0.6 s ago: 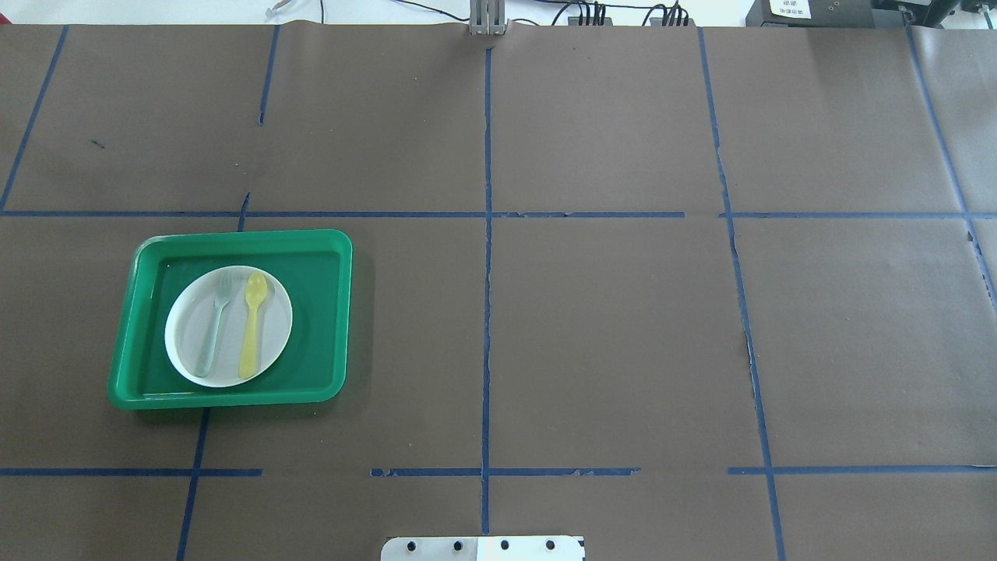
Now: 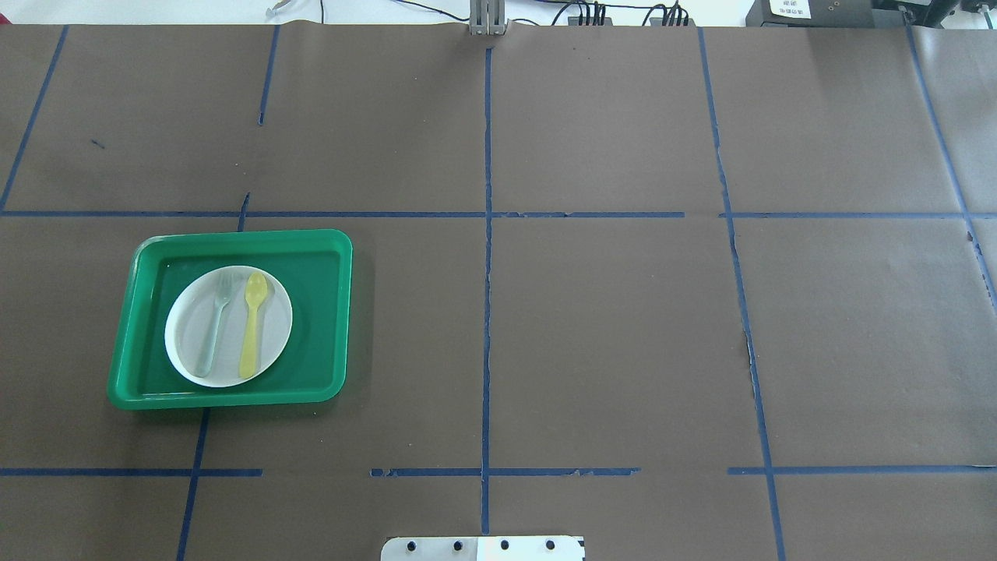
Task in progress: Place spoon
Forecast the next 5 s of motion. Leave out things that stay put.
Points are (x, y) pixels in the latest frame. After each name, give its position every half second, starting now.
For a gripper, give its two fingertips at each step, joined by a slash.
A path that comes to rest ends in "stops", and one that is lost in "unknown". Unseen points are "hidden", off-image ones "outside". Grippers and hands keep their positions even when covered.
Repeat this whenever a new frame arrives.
yellow plastic spoon: (252, 323) (252, 323) (252, 323) (252, 323) (252, 323) (252, 323) (252, 323) (250, 314) (284, 306) (310, 309) (318, 312)
robot's left gripper: outside outside (44, 253)/(104, 259) (194, 290)/(250, 286) (235, 305)/(268, 303) (244, 322)/(275, 319) (251, 322)/(262, 321) (249, 315)/(258, 314) (278, 302)/(287, 301) (308, 309)/(317, 308) (282, 301)/(322, 296)

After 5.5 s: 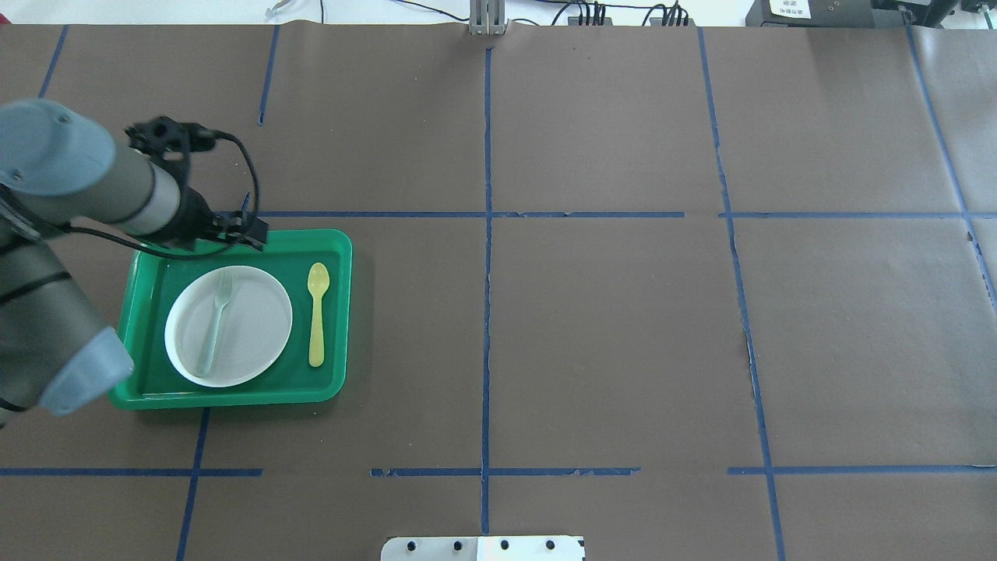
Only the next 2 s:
robot's left gripper: (110, 199)/(175, 207) outside outside outside outside

